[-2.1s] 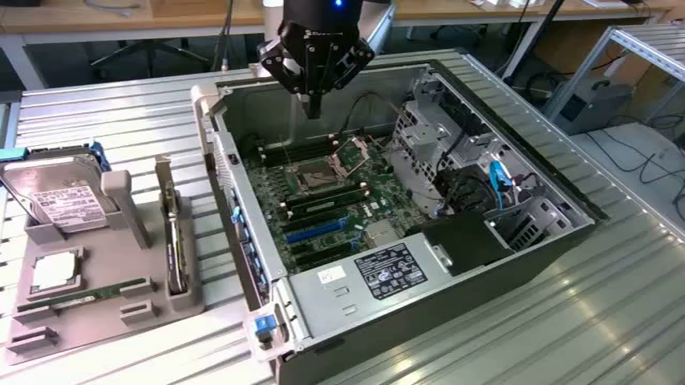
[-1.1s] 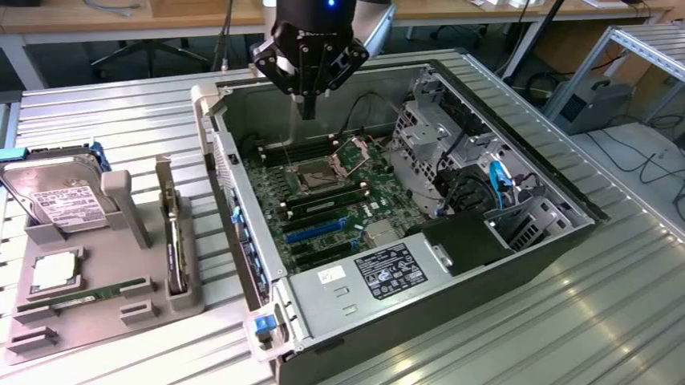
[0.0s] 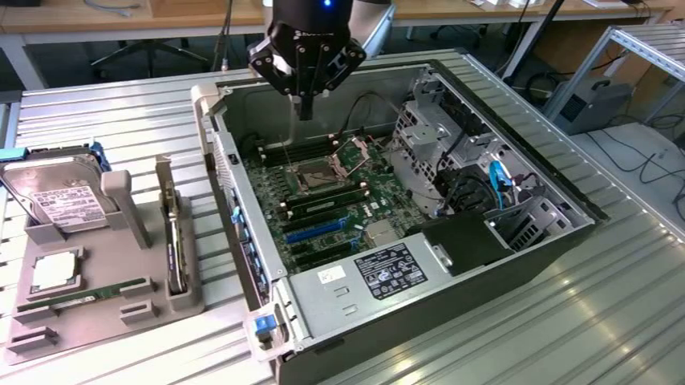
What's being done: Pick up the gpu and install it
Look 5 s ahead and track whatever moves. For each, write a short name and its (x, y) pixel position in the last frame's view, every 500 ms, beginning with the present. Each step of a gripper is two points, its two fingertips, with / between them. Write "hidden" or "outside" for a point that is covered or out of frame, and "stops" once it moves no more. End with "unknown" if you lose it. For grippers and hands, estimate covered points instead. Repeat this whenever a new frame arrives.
gripper: (304, 116)/(303, 116) (303, 116)/(302, 116) (301, 116)/(301, 116) (300, 116)/(300, 116) (298, 117)/(298, 117) (297, 117)/(296, 117) (295, 117)/(294, 117) (293, 118)/(292, 118) (291, 118)/(290, 118) stops

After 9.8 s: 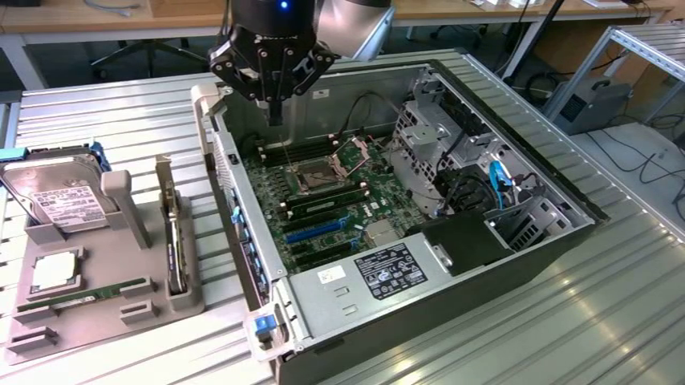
gripper: (274, 121)/(274, 121) (272, 122)/(272, 122) (269, 122)/(269, 122) (267, 122)/(267, 123) (265, 123)/(265, 123) (263, 123)/(263, 123) (261, 124)/(261, 124) (259, 124)/(259, 124) (257, 124)/(257, 124) stops

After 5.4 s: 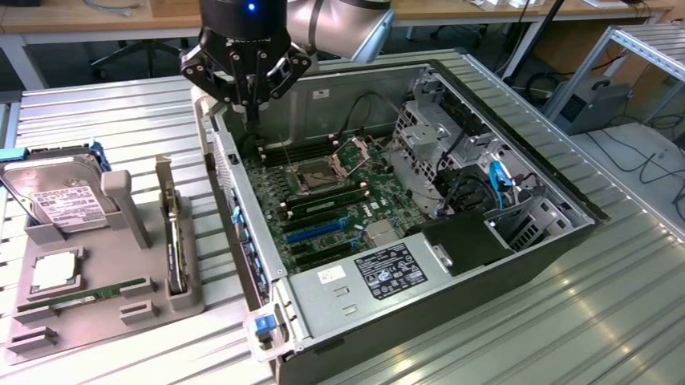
gripper: (252, 125)/(252, 125) (251, 126)/(250, 126) (249, 126)/(248, 126) (247, 126)/(247, 126) (245, 127)/(245, 127) (243, 127)/(242, 127) (238, 128)/(238, 128) (234, 129)/(234, 129) (231, 129)/(231, 129) (228, 130)/(228, 130) (226, 130)/(225, 130)

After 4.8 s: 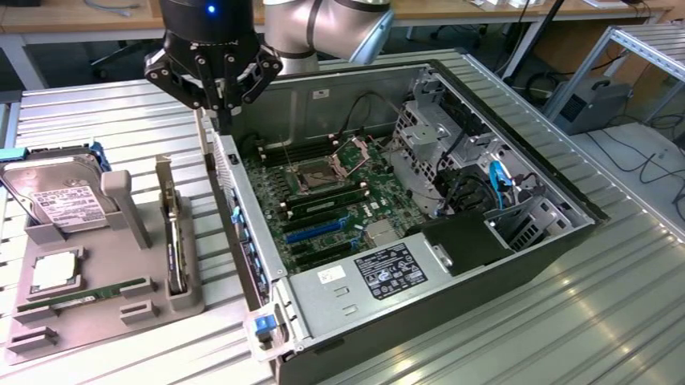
gripper: (227, 130)/(226, 130) (224, 131)/(224, 131) (222, 131)/(222, 131) (220, 131)/(220, 131) (218, 132)/(218, 132) (216, 132)/(216, 132) (214, 132)/(213, 133) (211, 133)/(211, 133) (209, 133)/(209, 133) stops

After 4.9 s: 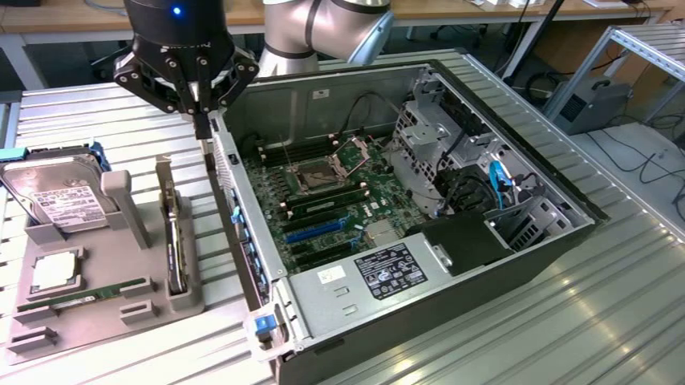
gripper: (205, 134)/(204, 134) (203, 134)/(202, 134) (200, 135)/(200, 135) (198, 135)/(198, 135) (197, 135)/(196, 135) (195, 136)/(194, 136) (193, 136)/(193, 136) (192, 136)/(191, 136) (189, 137)/(189, 137) stops

